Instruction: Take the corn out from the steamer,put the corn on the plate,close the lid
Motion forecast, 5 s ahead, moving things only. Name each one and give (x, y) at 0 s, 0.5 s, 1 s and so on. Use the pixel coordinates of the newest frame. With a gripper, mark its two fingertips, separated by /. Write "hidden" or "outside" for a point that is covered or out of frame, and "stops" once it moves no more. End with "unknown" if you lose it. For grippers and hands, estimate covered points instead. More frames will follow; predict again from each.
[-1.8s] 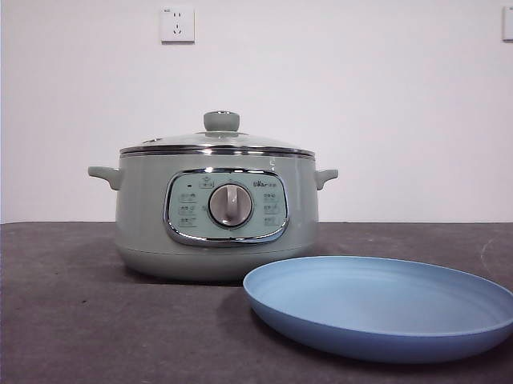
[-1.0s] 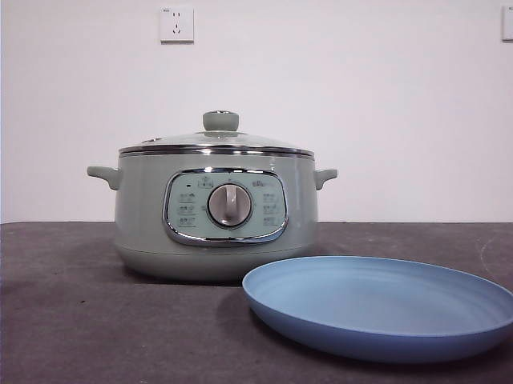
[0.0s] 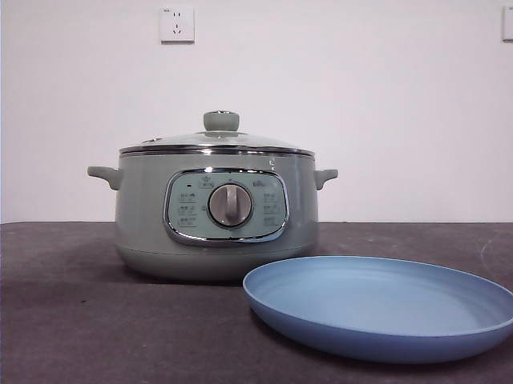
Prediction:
left gripper: outside outside outside outside outside (127, 28)/(173, 15) (180, 80)/(226, 57) (200, 104)/(247, 90) (202, 127)/(248, 120) (208, 131)/(244, 126) (214, 130)/(241, 127)

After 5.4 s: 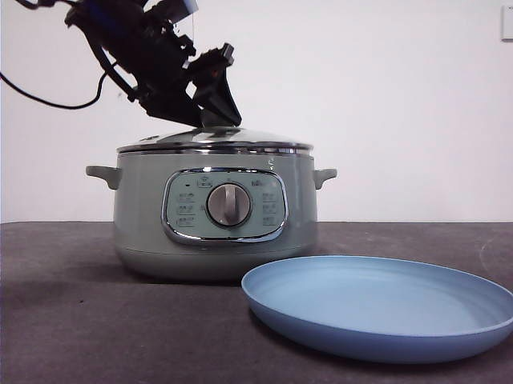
glass lid with knob: (215, 136) (215, 81) (188, 19) (152, 2) hidden hidden hidden hidden hidden hidden hidden
yellow corn cob: hidden hidden hidden hidden hidden hidden hidden hidden hidden (283, 60) (368, 98)
left gripper: (212, 126)/(240, 124) (212, 74)/(242, 73) outside outside outside outside outside outside outside outside outside
right gripper: outside outside outside (361, 1)/(410, 22) (269, 15)/(322, 71) (205, 62)/(261, 102) (187, 136)/(246, 156) (189, 196)/(248, 200) (204, 176)/(245, 175) (248, 67)/(282, 59) (314, 109)/(354, 97)

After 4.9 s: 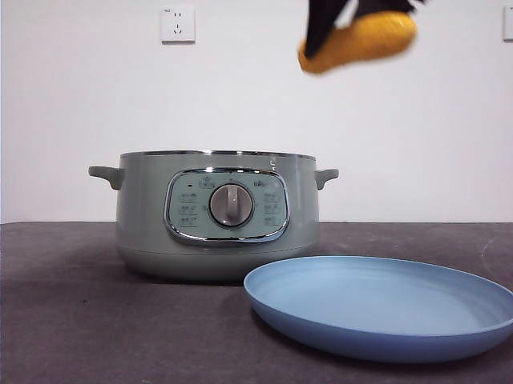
glass lid with knob: hidden hidden (165, 3) (173, 28) (203, 81) (216, 105) (216, 134) (220, 131) (220, 134) (219, 139) (219, 139)
yellow corn cob: (358, 42) (392, 235) (375, 291) stops
left gripper: outside outside outside outside (205, 67)/(236, 67) (213, 86)/(242, 85) (213, 121)/(241, 121) (217, 119)/(245, 117) (217, 124)/(245, 122) (216, 130)/(244, 128) (215, 130)/(244, 128)
right gripper: (308, 58)/(348, 46) (329, 232)/(369, 221) (315, 271)/(366, 265) (317, 190)/(399, 207) (407, 68)/(491, 96) (477, 19)/(511, 48) (479, 27)/(511, 58) stops

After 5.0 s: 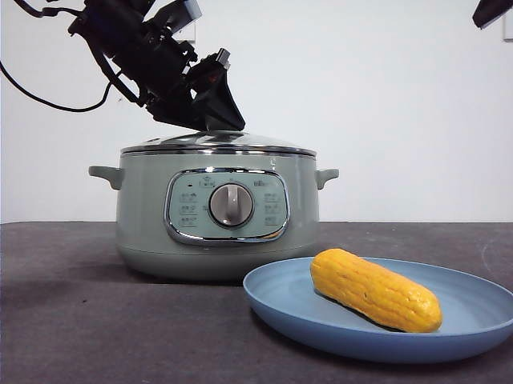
left gripper: (216, 130)/(244, 128) (207, 130)/(251, 125) (189, 61)/(236, 42) (84, 0)/(128, 14) outside outside outside outside outside outside outside
right gripper: (479, 27)/(511, 58) (482, 31)/(511, 61) (481, 31)/(511, 61) (467, 16)/(511, 44) (478, 12)/(511, 41) (500, 36)/(511, 66) outside outside outside outside outside

